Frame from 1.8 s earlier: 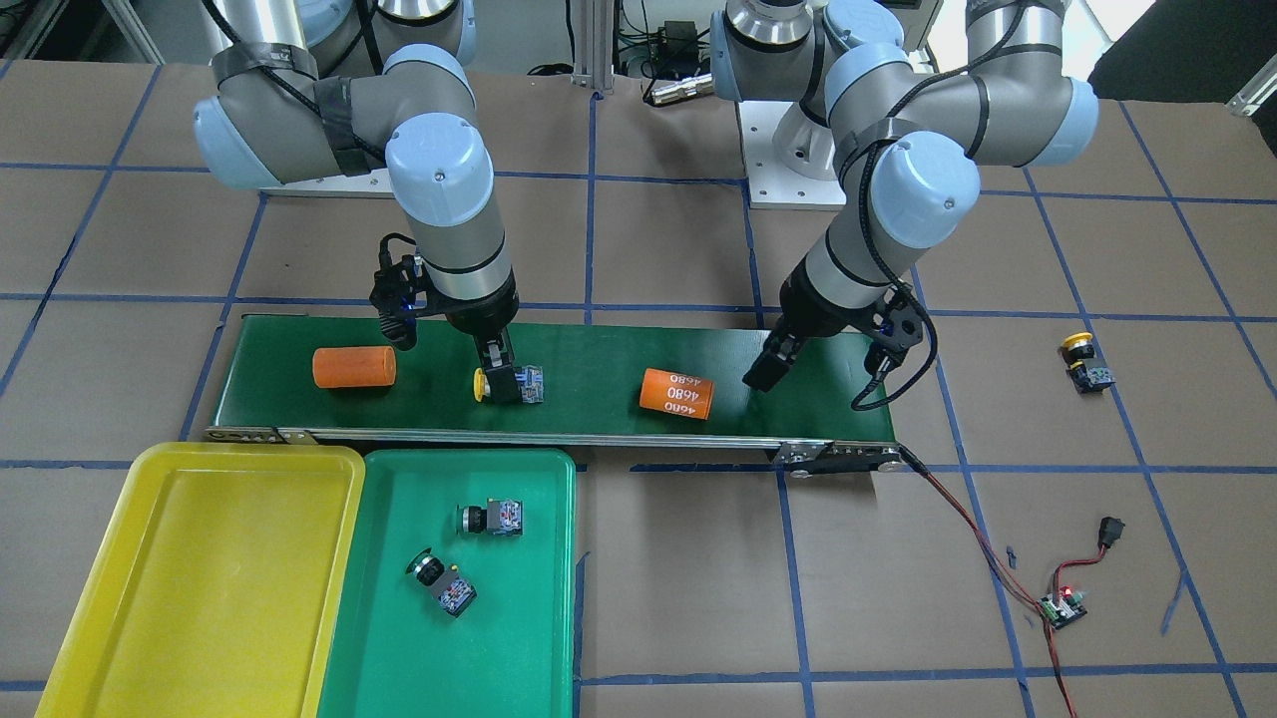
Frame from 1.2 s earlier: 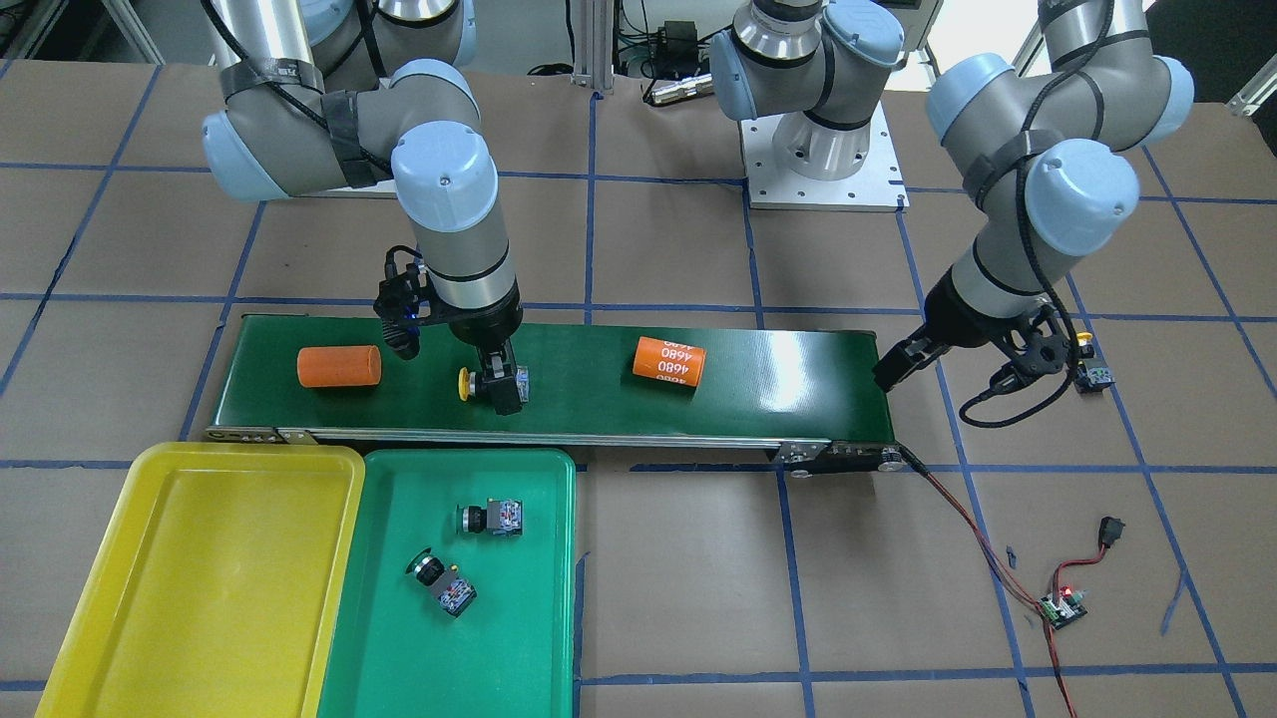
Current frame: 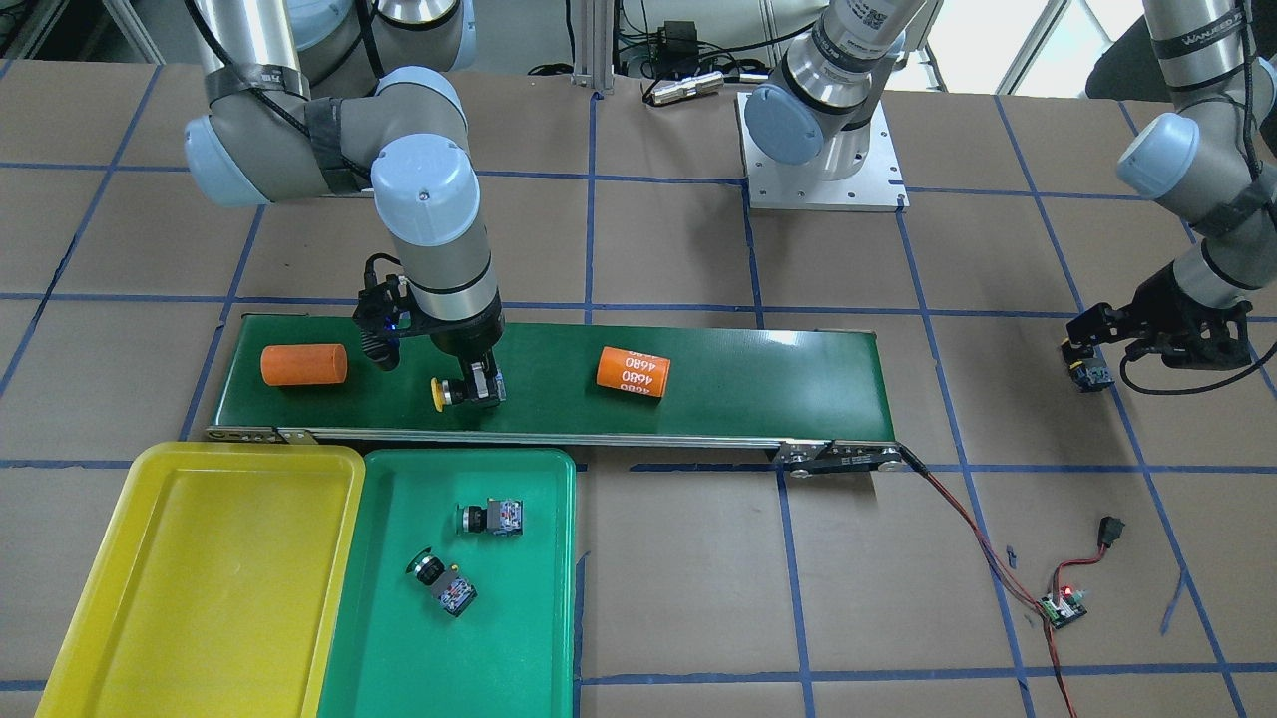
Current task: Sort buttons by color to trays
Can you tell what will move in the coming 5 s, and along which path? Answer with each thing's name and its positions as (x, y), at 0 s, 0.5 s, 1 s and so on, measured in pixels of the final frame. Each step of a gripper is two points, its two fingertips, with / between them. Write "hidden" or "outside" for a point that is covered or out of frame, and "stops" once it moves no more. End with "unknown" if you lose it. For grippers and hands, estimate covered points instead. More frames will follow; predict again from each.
yellow-capped push button: (467, 391) (377, 422) (294, 483) (211, 547) (188, 564) stops
yellow-capped push button: (1085, 363) (1085, 363) (1069, 367) (1051, 372) (964, 373) (851, 374) (738, 375) (710, 374) (682, 372) (655, 371) (642, 371)
plain orange cylinder: (303, 365) (289, 365) (275, 364) (261, 363) (245, 363) (227, 363) (210, 363) (184, 377) (158, 392) (132, 407) (132, 407)
orange cylinder with white numbers: (632, 371) (620, 369) (605, 371) (591, 372) (577, 373) (563, 373) (549, 373) (536, 370) (522, 368) (509, 365) (495, 365)
robot's left gripper: (1121, 357)/(1062, 354) (1112, 376)/(1061, 374) (1098, 379)/(1073, 378) (1078, 392)/(1050, 389) (994, 402)/(965, 403) (896, 402)/(872, 415) (767, 380)/(751, 402) (705, 353)/(695, 381) (732, 337)/(707, 395) (797, 309)/(745, 351) (844, 253)/(762, 262)
robot's right gripper: (486, 394)/(482, 371) (409, 425)/(400, 401) (251, 484)/(234, 464) (200, 527)/(177, 505) (194, 516)/(139, 464) (186, 374)/(124, 322) (209, 308)/(142, 258) (215, 312)/(148, 263) (201, 306)/(130, 255) stops

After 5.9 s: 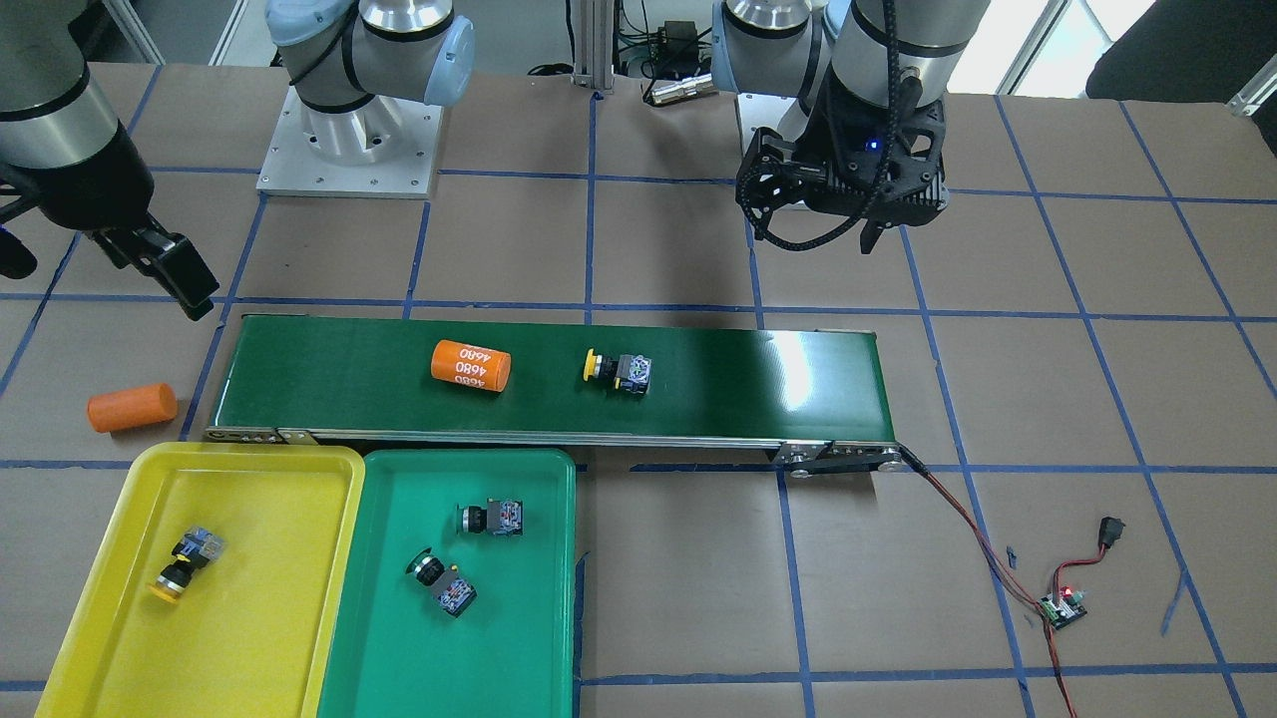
yellow-capped push button: (619, 371) (604, 370) (589, 370) (575, 369) (562, 369) (550, 369) (538, 369) (527, 369) (512, 367) (499, 377) (459, 397)
orange cylinder with white numbers: (471, 365) (456, 364) (440, 364) (425, 363) (412, 363) (400, 363) (388, 362) (376, 361) (362, 361) (349, 361) (341, 361)
robot's left gripper: (859, 246)/(763, 233) (868, 235)/(771, 223) (886, 257)/(790, 248) (890, 264)/(793, 256) (892, 261)/(796, 254) (891, 259)/(795, 251) (888, 260)/(792, 251) (888, 258)/(792, 249) (892, 259)/(795, 250) (897, 258)/(798, 249) (906, 255)/(804, 247)
robot's right gripper: (200, 309)/(129, 259) (205, 307)/(136, 256) (294, 318)/(240, 260) (422, 340)/(395, 272) (466, 362)/(459, 293) (479, 369)/(475, 305) (513, 386)/(509, 325) (523, 395)/(519, 334) (520, 397)/(516, 338) (509, 390)/(507, 362) (496, 397)/(494, 368)

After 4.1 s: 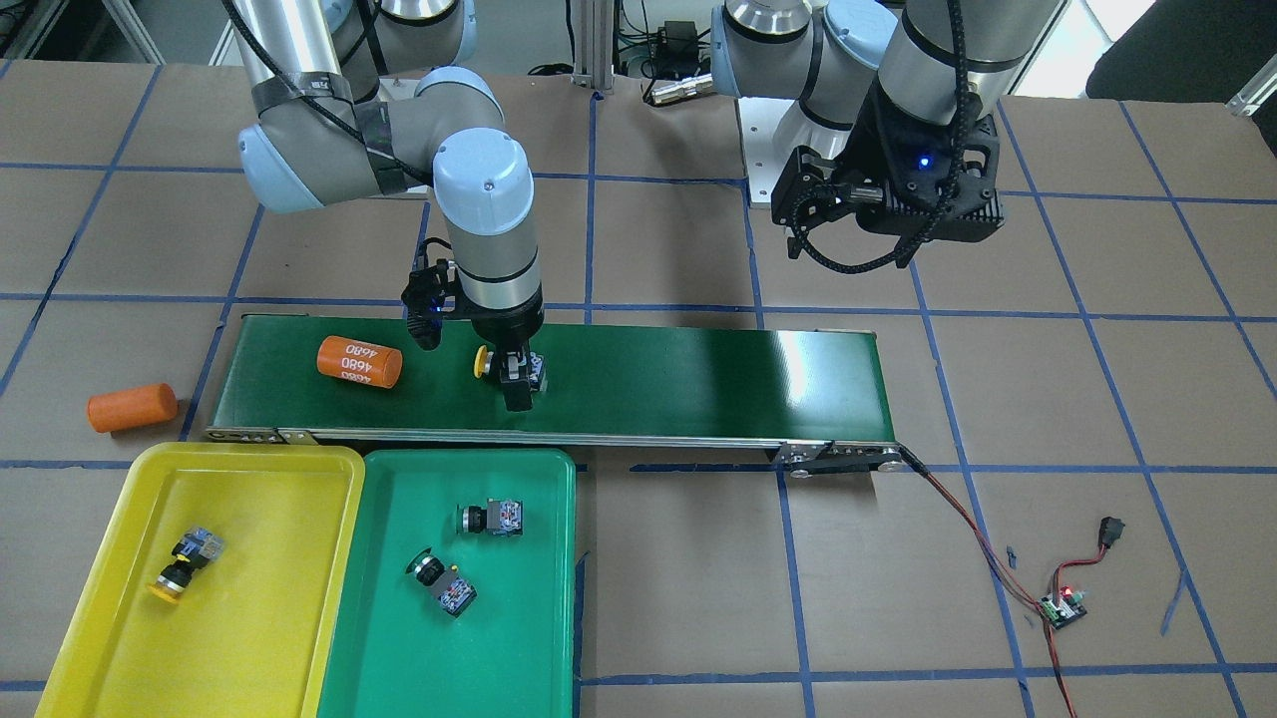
yellow-capped push button: (509, 367) (497, 380) (443, 403) (364, 433) (289, 490) (221, 543) (235, 553) (250, 563) (263, 572) stops
orange cylinder with white numbers: (359, 361) (346, 361) hidden hidden hidden (292, 359) (280, 358) (267, 358) (254, 357) (241, 356) (227, 355)
robot's right gripper: (518, 398)/(514, 340) (507, 392)/(504, 364) (490, 399)/(487, 369) (384, 445)/(376, 412) (273, 503)/(255, 474) (248, 544)/(224, 520) (256, 546)/(213, 507) (247, 439)/(171, 397) (272, 266)/(176, 239) (337, 226)/(238, 211) (349, 217)/(252, 203)

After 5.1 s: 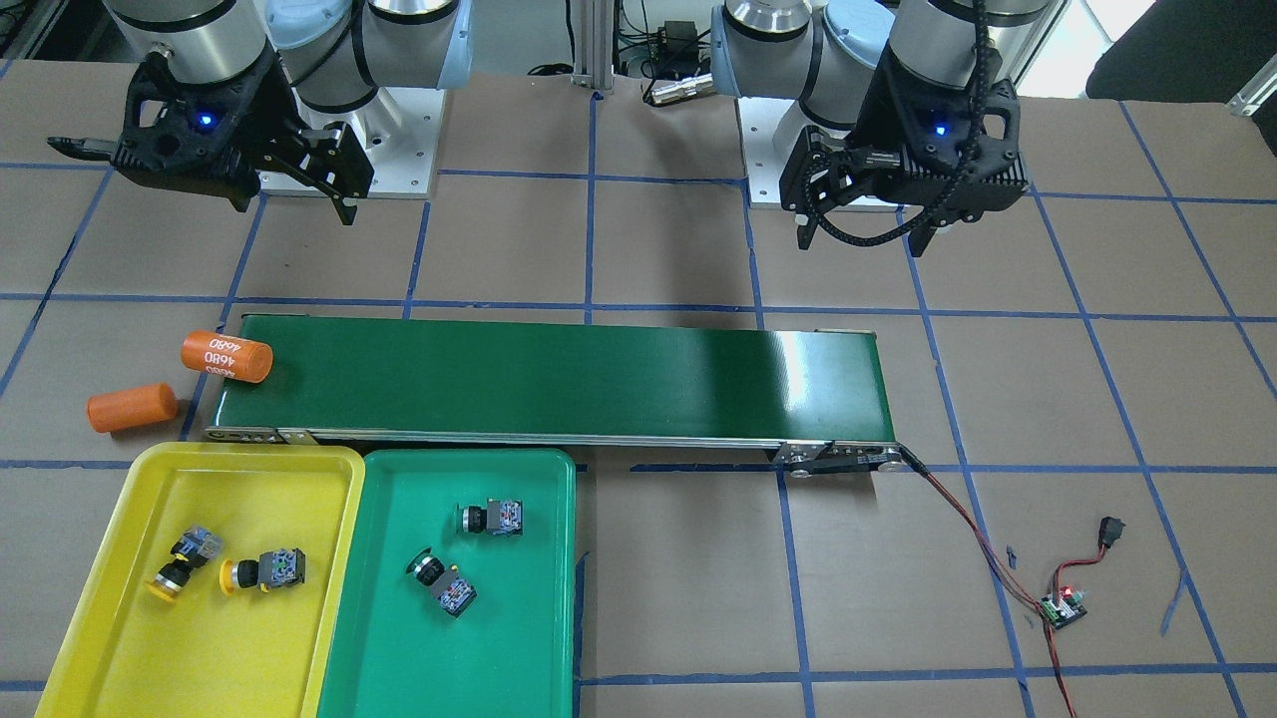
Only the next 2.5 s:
orange cylinder with white numbers: (226, 355) (191, 355) (160, 355) stops

